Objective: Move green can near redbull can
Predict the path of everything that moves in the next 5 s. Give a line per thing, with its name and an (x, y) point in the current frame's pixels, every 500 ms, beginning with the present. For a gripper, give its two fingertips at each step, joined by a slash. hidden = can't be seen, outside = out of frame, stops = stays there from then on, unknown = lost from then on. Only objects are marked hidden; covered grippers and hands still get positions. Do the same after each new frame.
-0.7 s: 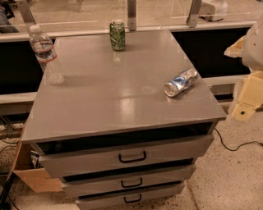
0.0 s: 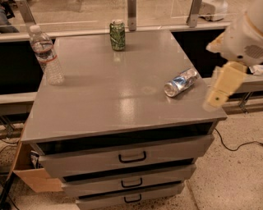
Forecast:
robot gripper: (208, 108)/(216, 72) (183, 88)/(192, 57) (158, 69)/(167, 42) (141, 65)/(152, 41) (125, 58)/(134, 39) (117, 52)/(125, 35) (115, 44)/(121, 30) (112, 39)/(119, 26) (107, 36)/(114, 24) (104, 35)/(113, 25) (113, 34)/(118, 28)

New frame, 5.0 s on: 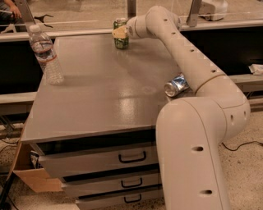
green soda can: (121, 34) (120, 30) (126, 30) (140, 34) (157, 45) (167, 53) (173, 57) (175, 59) stops
robot gripper: (113, 34)/(118, 28) (113, 30)/(117, 25) (119, 31)/(122, 26) (132, 36)/(135, 30) (148, 47)/(151, 40) (159, 54)/(161, 47) (164, 58)/(166, 51) (166, 61)/(168, 54) (166, 66)/(170, 52) (171, 67)/(175, 49) (187, 59)/(189, 50)

